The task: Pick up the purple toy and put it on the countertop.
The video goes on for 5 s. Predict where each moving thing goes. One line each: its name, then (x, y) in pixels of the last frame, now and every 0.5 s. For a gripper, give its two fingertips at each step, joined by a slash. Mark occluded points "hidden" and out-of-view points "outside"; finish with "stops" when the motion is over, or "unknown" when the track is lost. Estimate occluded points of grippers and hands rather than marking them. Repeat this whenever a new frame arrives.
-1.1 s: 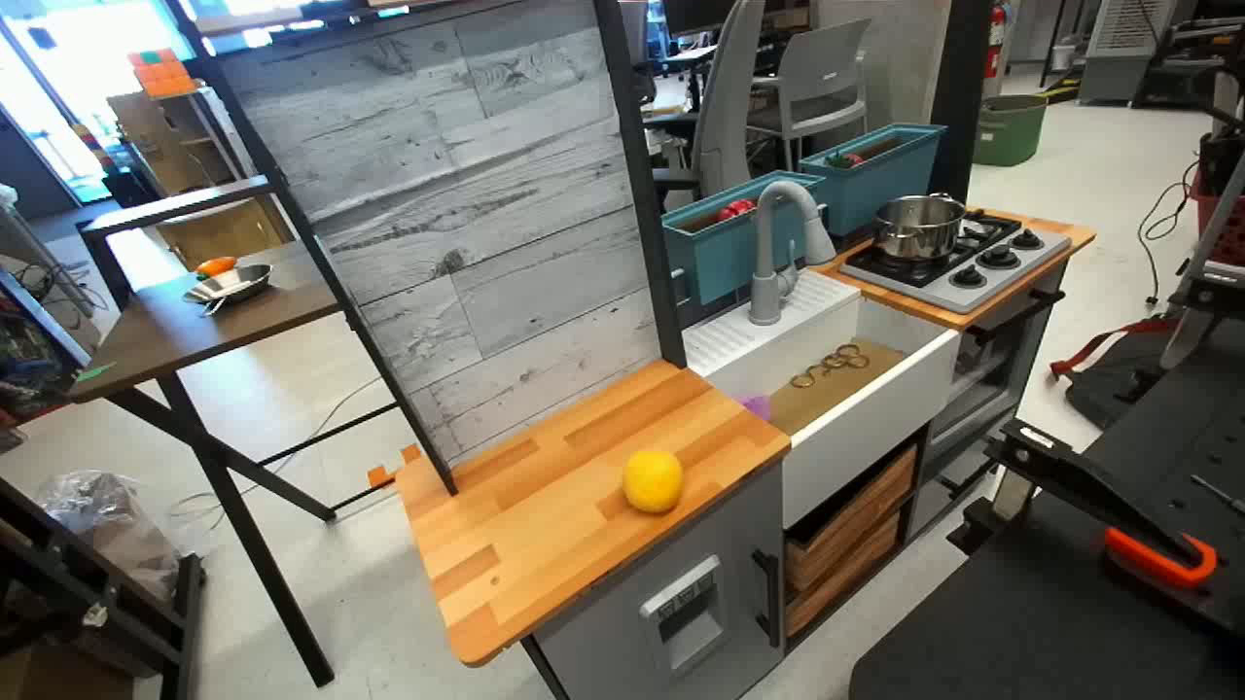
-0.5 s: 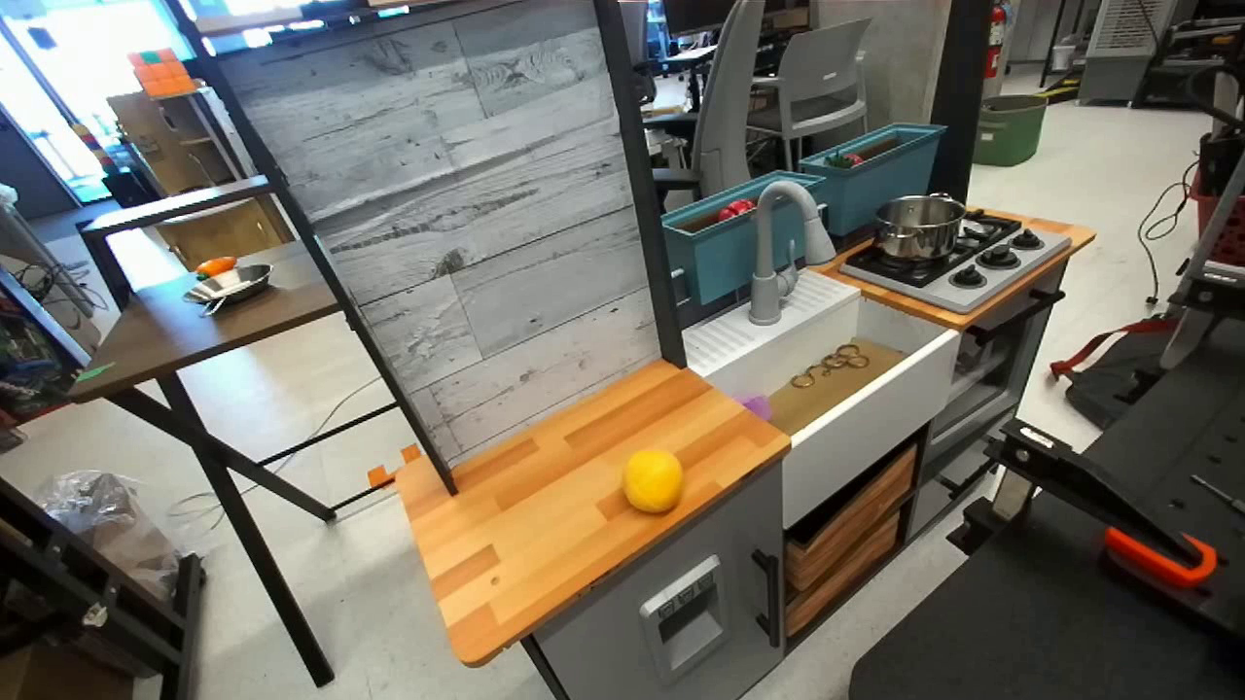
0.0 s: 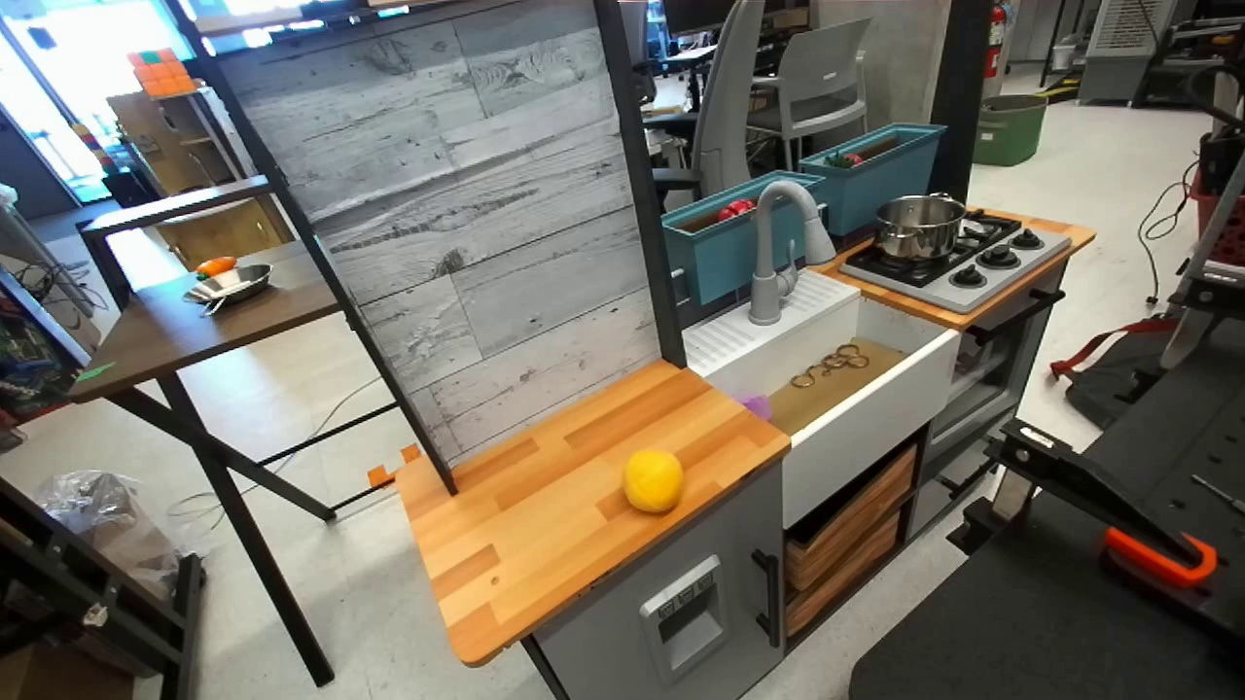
gripper: outside outside (998, 109)/(897, 129) (907, 234)/(831, 258) (858, 314)/(793, 337) (845, 355)/(782, 371) (830, 380)/(769, 391) (806, 400)/(746, 406) (802, 408)/(741, 409) (779, 409)/(733, 407) (752, 413)/(738, 412)

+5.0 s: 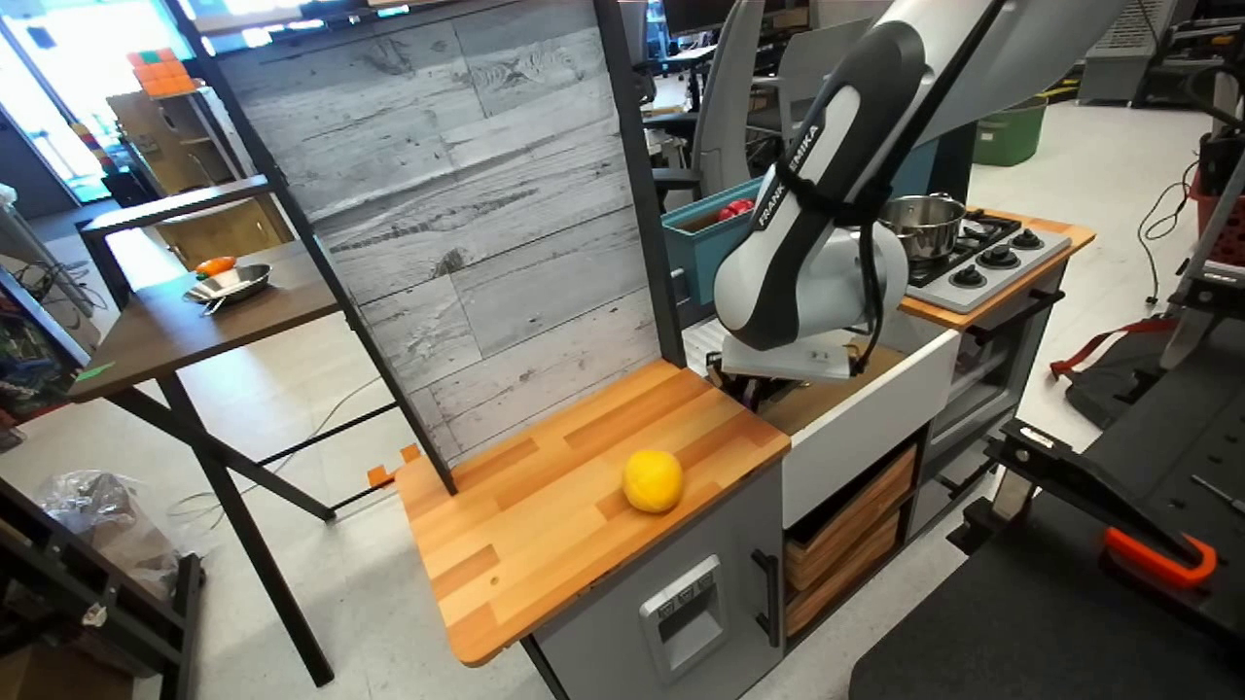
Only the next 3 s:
purple toy: (749, 412) (754, 413) (766, 402) (733, 367) (697, 373) (692, 405) (688, 418)
gripper: (752, 413)/(738, 412) (758, 416)/(750, 415) (782, 393)/(773, 393) (713, 312)/(704, 309) (680, 344)/(670, 341) (708, 405)/(699, 402) (705, 413)/(681, 405)

